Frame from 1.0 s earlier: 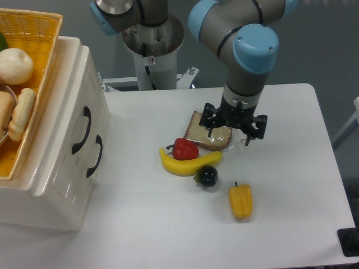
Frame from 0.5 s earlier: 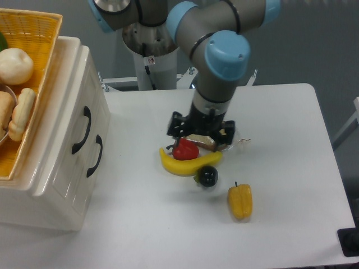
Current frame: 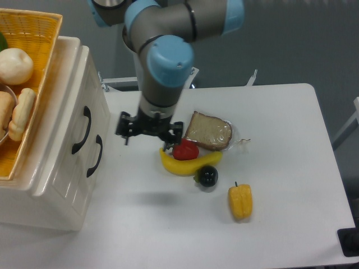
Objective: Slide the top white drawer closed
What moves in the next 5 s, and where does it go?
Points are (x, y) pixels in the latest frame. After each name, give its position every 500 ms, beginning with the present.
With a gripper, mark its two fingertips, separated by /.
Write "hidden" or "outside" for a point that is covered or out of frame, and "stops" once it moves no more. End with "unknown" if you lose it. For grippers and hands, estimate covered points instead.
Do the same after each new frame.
white drawer with black handle: (67, 127) (67, 127) (67, 127) (67, 127) (67, 127) (67, 127) (69, 127) (74, 128) (80, 129) (86, 130) (88, 131)
gripper: (163, 148)/(128, 142) (135, 146)/(100, 139) (125, 141)/(90, 132) (125, 136)/(90, 127) (122, 133)/(87, 123) (120, 135)/(86, 125) (120, 137)/(86, 127) (127, 137)/(93, 128) (142, 137)/(108, 130) (154, 138)/(120, 131) (156, 139)/(123, 132)

